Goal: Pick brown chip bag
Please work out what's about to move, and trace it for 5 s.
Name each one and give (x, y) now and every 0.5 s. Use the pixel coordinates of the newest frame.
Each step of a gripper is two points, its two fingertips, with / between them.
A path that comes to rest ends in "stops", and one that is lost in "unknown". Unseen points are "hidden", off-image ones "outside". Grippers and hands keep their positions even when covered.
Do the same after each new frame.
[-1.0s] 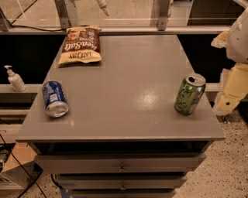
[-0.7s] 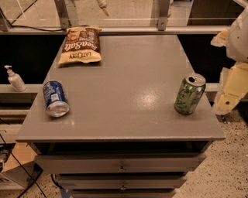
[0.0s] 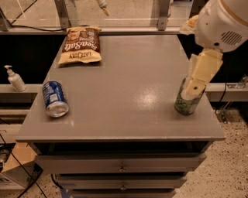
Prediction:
robot gripper: (188, 97)/(181, 31) (182, 94)/(175, 28) (162, 88)/(157, 21) (131, 78)/(132, 16) (111, 71)/(119, 16) (100, 67)/(113, 17) (101, 68)/(115, 19) (92, 64)/(111, 23) (84, 60)/(107, 27) (77, 60)/(102, 31) (72, 60)/(98, 33)

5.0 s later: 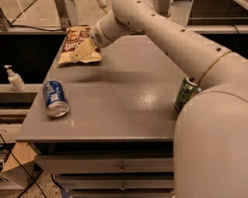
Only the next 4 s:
brown chip bag: (81, 45) (81, 45) (81, 45) (80, 45) (78, 45) (78, 44) (77, 38) (76, 29) (75, 20)
robot gripper: (72, 60)/(98, 33) (71, 61)/(95, 37) (73, 64)/(94, 41) (78, 66)/(94, 46) (84, 65)/(91, 55) (85, 57)/(90, 52) outside outside outside

